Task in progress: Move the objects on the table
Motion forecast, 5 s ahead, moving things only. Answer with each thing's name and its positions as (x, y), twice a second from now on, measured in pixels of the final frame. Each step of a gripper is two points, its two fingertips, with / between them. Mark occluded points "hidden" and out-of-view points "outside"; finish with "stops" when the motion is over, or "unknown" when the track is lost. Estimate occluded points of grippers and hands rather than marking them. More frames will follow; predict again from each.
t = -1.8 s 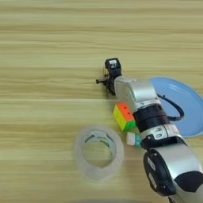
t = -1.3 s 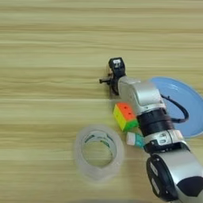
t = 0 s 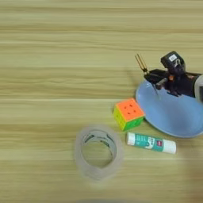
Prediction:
screwdriver with yellow and black handle: (147, 75) (155, 92) (162, 107) (161, 109) stops
black robot gripper: (144, 76)/(146, 74) (152, 94)/(154, 91) (158, 104)/(162, 100) (155, 85)/(166, 76) (151, 66)/(171, 51) (156, 81)/(171, 56) (162, 96)/(171, 62) (159, 136)/(158, 94) (157, 159)/(151, 116) (155, 165)/(149, 124) (153, 166)/(147, 128)

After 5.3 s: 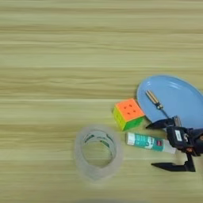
teal and white glue stick: (151, 143) (151, 147) (150, 145) (157, 120) (169, 84) (170, 91) (171, 99) (173, 96) (176, 89) (176, 92) (176, 92)
black robot gripper: (151, 164)/(146, 128) (151, 162)/(146, 138) (149, 153)/(146, 137) (154, 127)/(154, 113) (164, 90)/(171, 78) (166, 97)/(172, 86) (168, 104)/(174, 94) (167, 104)/(174, 90) (157, 86)/(171, 64) (141, 84)/(159, 62) (138, 94)/(159, 74)

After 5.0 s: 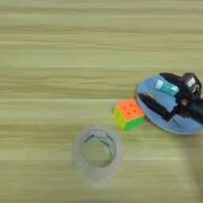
Rubik's cube: (128, 114) (128, 114) (127, 112) (128, 111) (128, 111) (128, 111) (129, 110) (128, 110) (127, 111) stops
black robot gripper: (138, 94)/(159, 74) (126, 116)/(146, 93) (122, 113)/(143, 92) (128, 106)/(151, 86) (115, 103)/(137, 82) (113, 108)/(135, 90) (114, 113)/(136, 95) (114, 117)/(136, 99) (112, 121)/(134, 100) (113, 120)/(134, 101) (116, 118)/(135, 102)

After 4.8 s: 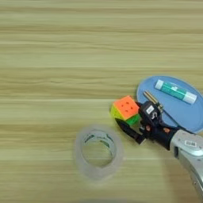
Rubik's cube: (126, 111) (125, 109) (141, 83) (161, 79) (181, 75) (188, 85) (188, 101) (188, 106) stops
black robot gripper: (115, 119)/(134, 102) (117, 116)/(135, 101) (130, 89)/(151, 76) (151, 85)/(171, 72) (172, 80)/(192, 68) (180, 90)/(200, 78) (180, 106)/(200, 93) (178, 108)/(198, 93) (172, 99)/(192, 80) (164, 92)/(184, 71) (146, 98)/(164, 75)

